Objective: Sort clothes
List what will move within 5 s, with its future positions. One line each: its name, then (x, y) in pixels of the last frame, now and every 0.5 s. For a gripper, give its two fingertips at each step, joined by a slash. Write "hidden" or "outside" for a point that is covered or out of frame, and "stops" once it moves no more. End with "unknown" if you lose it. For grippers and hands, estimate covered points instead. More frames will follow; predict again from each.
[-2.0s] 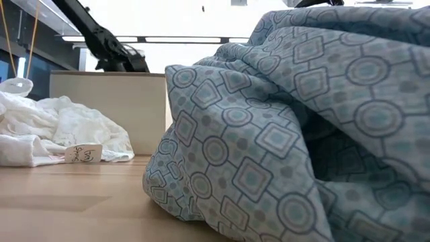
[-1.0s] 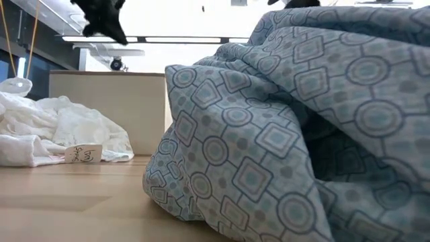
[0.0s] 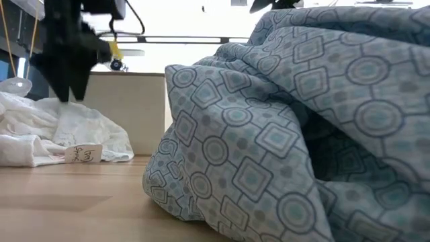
white garment: (57, 131) (54, 134) (85, 121) (143, 101) (152, 93) (170, 81) (294, 8) (362, 7) (326, 10) hidden hidden
robot's left gripper: (65, 102)/(78, 100) (42, 158)/(59, 164) (120, 108)/(120, 108) (179, 41)/(179, 41) (199, 17)/(199, 17) outside outside outside stops
robot's right gripper: (247, 24)/(254, 34) (247, 22)/(252, 33) (255, 11)/(260, 26) (229, 28)/(235, 48) (194, 51)/(195, 71) (210, 35)/(211, 37) outside outside outside (317, 86)/(317, 87) (319, 134)/(323, 134)

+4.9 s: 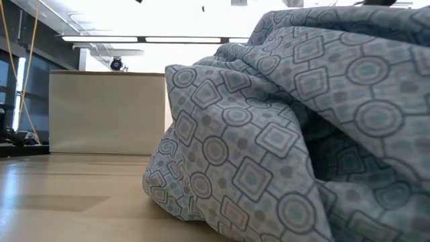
small black garment: hidden hidden hidden hidden hidden hidden hidden hidden hidden (232, 13) (245, 0)
robot's left gripper: outside outside outside outside outside (176, 3)/outside outside outside outside outside outside
robot's right gripper: (317, 136)/(318, 136) (311, 80)/(321, 81) (289, 125)/(300, 128) (295, 119)/(306, 121) (297, 51)/(306, 56) (308, 32)/(316, 49) (379, 120)/(395, 114) (396, 171)/(401, 170) (350, 69)/(351, 69) outside outside

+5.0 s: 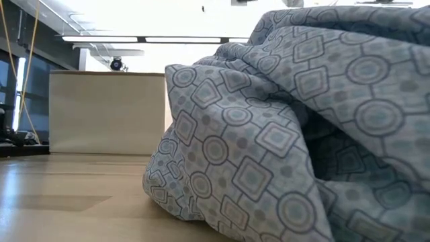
small black garment: (245, 0) hidden (142, 42) hidden hidden hidden hidden hidden hidden hidden hidden
blue patterned garment: (309, 131) (309, 131) (309, 131) (309, 131) (309, 131) (309, 131) (309, 131) (309, 131) (309, 131) (314, 136) (321, 143)
robot's left gripper: outside outside outside (125, 104)/(125, 104) (118, 88)/(128, 85) (127, 109)/(135, 108) (134, 102)/(139, 102) (137, 51)/(144, 46) (148, 22)/(152, 13) (158, 22)/(161, 12) (159, 8)/outside
robot's right gripper: outside outside outside outside outside outside outside outside/(300, 4) outside/(411, 35) outside/(311, 50) (324, 192)/(299, 188)

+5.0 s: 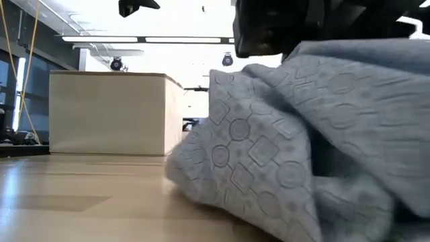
blue patterned garment: (321, 143) (304, 112) (282, 43) (306, 43) (306, 66) hidden hidden hidden hidden hidden hidden
beige fabric bin with brown handle: hidden (329, 114) (329, 114) (329, 114) (329, 114) (329, 114) (329, 114) (329, 114) (342, 106) (346, 107) (343, 110)
robot's left gripper: (159, 8)/outside (160, 3)/outside outside outside outside outside outside stops
robot's right gripper: (324, 192)/(299, 188) (272, 67)/(273, 68) outside outside (301, 89)/(301, 89) (316, 140)/(318, 140) (317, 85)/(326, 87) (325, 79)/(322, 83) (326, 75)/(326, 76) (329, 91)/(329, 91) (327, 50)/(328, 58)

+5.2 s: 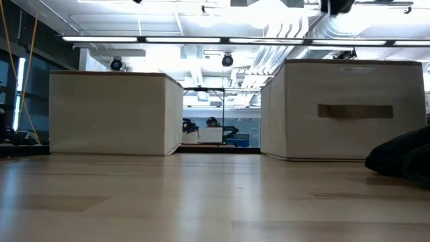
folded dark jeans: (411, 155) (411, 155) (410, 155) (337, 133) (265, 111) (192, 89) (168, 99) (178, 89) (182, 92) (177, 92) (177, 93)
robot's left gripper: outside outside outside outside outside outside outside outside (97, 67)/(87, 49) (119, 62)/(110, 39) (133, 72)/(133, 55)
robot's right gripper: (337, 1)/(332, 26) outside outside outside (344, 105)/(342, 108) (185, 59)/(186, 62) (161, 75)/(162, 77) (173, 57)/(174, 60) (176, 62)/(177, 65) (173, 62)/(174, 65) (170, 59)/(171, 61)

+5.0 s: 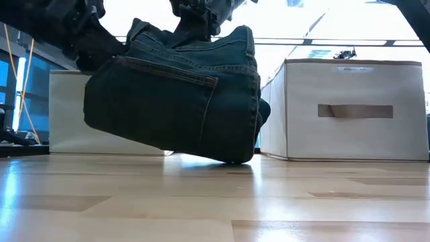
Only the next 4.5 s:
folded dark jeans: (177, 93) (167, 90) (162, 50) (150, 8) (122, 25) (117, 53) (135, 48) (132, 64) (129, 67) (127, 68)
robot's left gripper: (133, 72)/(133, 55) (151, 59)/(149, 41) (140, 17)/(140, 17) outside outside (124, 63)/(124, 63) (140, 14)/(140, 14) (121, 82)/(122, 82) (110, 56)/(119, 54) (132, 54)/(136, 52)
robot's right gripper: (170, 59)/(171, 61) (167, 56)/(168, 59) (163, 38)/(170, 55) outside outside outside/(255, 4) outside/(254, 2) outside outside outside

